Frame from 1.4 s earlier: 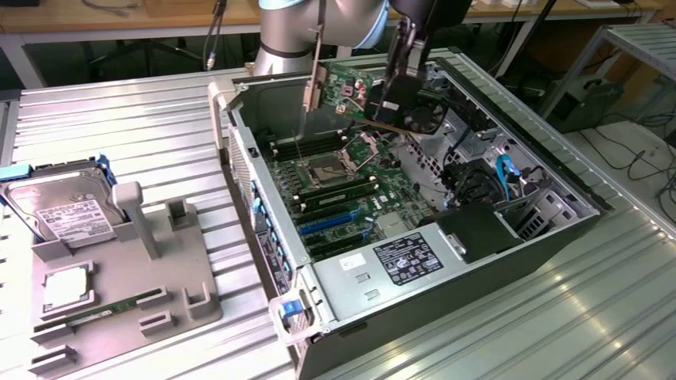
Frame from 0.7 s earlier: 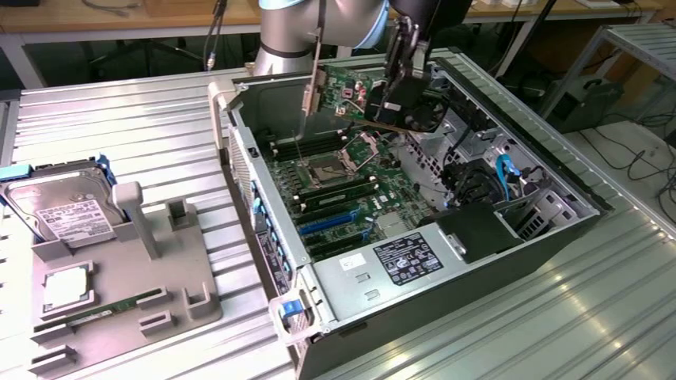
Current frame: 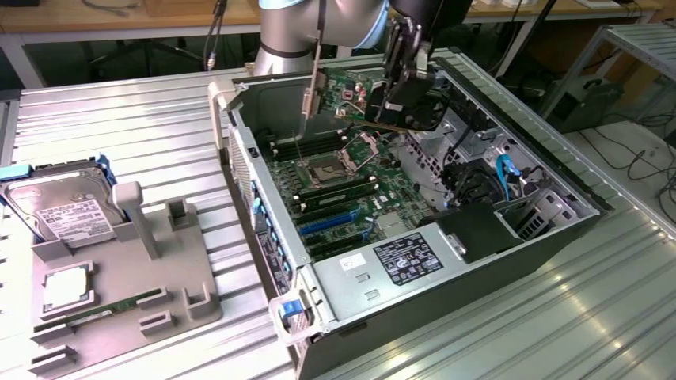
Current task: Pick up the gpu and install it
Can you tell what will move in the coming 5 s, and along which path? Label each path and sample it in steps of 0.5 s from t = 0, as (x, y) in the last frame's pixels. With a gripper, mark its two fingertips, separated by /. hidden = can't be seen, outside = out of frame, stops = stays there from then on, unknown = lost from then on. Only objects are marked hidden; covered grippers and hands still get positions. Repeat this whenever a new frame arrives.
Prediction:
green graphics card with black fan: (377, 100) (376, 101) (376, 102) (376, 103) (376, 104) (376, 106) (376, 108) (376, 110) (375, 114) (376, 117) (376, 120)
gripper: (384, 111)/(385, 121) (384, 112)/(386, 121) (383, 112)/(387, 122) (383, 113)/(387, 122) (383, 114)/(388, 123) (383, 114)/(388, 124) (382, 115)/(389, 125) (382, 117)/(389, 127) (380, 123)/(387, 132) stops

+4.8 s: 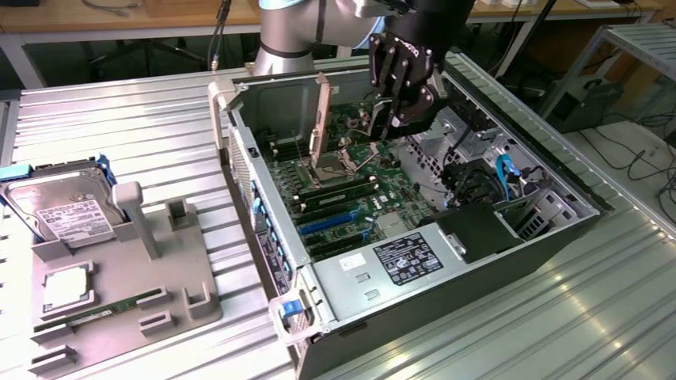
green graphics card with black fan: (376, 118) (376, 122) (376, 127) (375, 132) (375, 135) (374, 140) (374, 144) (373, 146) stops
gripper: (381, 126)/(388, 136) (382, 130)/(389, 140) (380, 136)/(387, 145) (379, 138)/(386, 148) (378, 141)/(386, 151) (377, 146)/(384, 155) (376, 149)/(383, 158) (376, 151)/(383, 160) stops

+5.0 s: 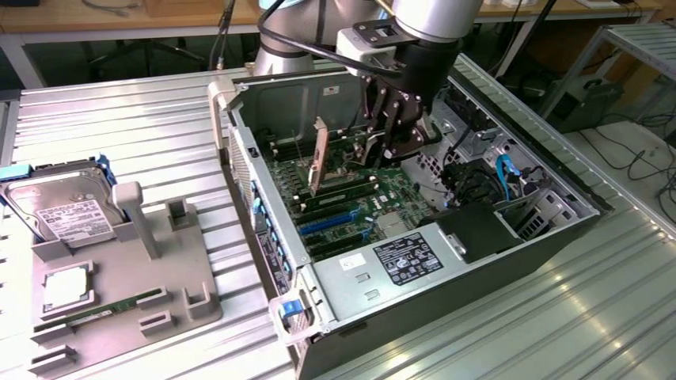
green graphics card with black fan: (373, 150) (373, 151) (372, 153) (370, 155) (368, 158) (366, 160) (364, 163) (363, 165) (362, 168) (360, 170) (358, 173)
gripper: (374, 155)/(381, 164) (374, 156)/(381, 165) (373, 156)/(380, 166) (371, 160)/(378, 170) (369, 163)/(375, 173) (367, 166)/(374, 176) (366, 169)/(372, 178) (364, 172)/(371, 181) (363, 174)/(369, 184) (360, 177)/(366, 187) (358, 180)/(364, 189)

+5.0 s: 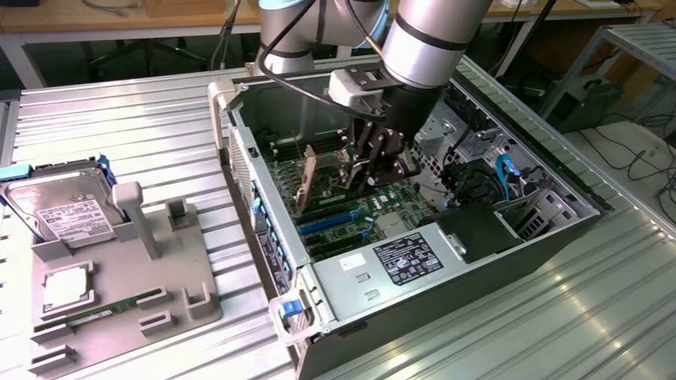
green graphics card with black fan: (358, 173) (358, 175) (357, 178) (356, 182) (355, 184) (354, 186) (349, 188) (345, 190) stops
gripper: (358, 180)/(364, 189) (360, 181)/(366, 190) (360, 183)/(366, 192) (358, 188)/(364, 197) (358, 191)/(364, 201) (358, 192)/(364, 201) (357, 194)/(363, 204) (351, 196)/(355, 205) (347, 199)/(352, 209) stops

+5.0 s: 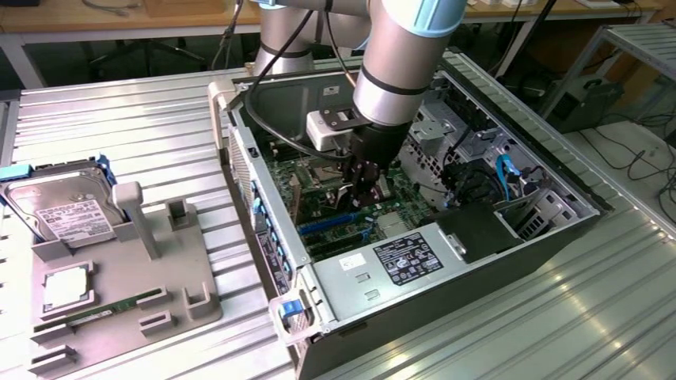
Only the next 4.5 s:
green graphics card with black fan: (342, 194) (342, 194) (341, 195) (340, 196) (339, 197) (337, 197) (335, 198) (333, 198) stops
gripper: (347, 200)/(352, 209) (347, 200)/(352, 209) (345, 200)/(350, 209) (346, 200)/(351, 209) (346, 203)/(351, 212) (342, 204)/(347, 214) (341, 205)/(346, 214) (338, 205)/(343, 215) stops

